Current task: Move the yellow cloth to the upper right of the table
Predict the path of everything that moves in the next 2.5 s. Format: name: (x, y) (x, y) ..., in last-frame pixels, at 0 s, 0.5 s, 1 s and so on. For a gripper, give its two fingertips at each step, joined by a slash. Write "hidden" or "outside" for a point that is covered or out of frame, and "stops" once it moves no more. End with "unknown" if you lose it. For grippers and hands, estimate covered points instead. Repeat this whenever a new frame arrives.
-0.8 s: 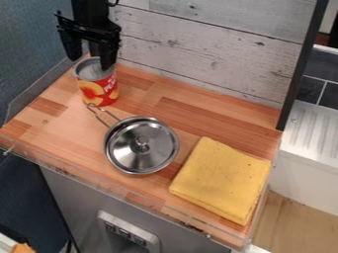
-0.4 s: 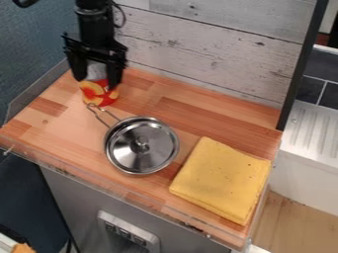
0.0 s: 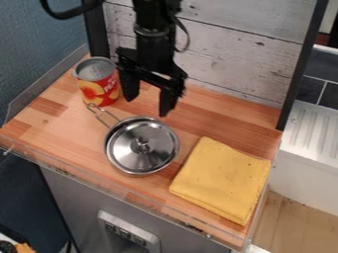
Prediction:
yellow cloth: (221, 179) (221, 179) (223, 171) (226, 153) (230, 135) (232, 121)
black robot gripper: (130, 100)/(163, 116) (179, 149)/(216, 173) (207, 171)/(246, 198) (205, 153)/(242, 175) (203, 135)/(238, 152) (202, 120)/(236, 133)

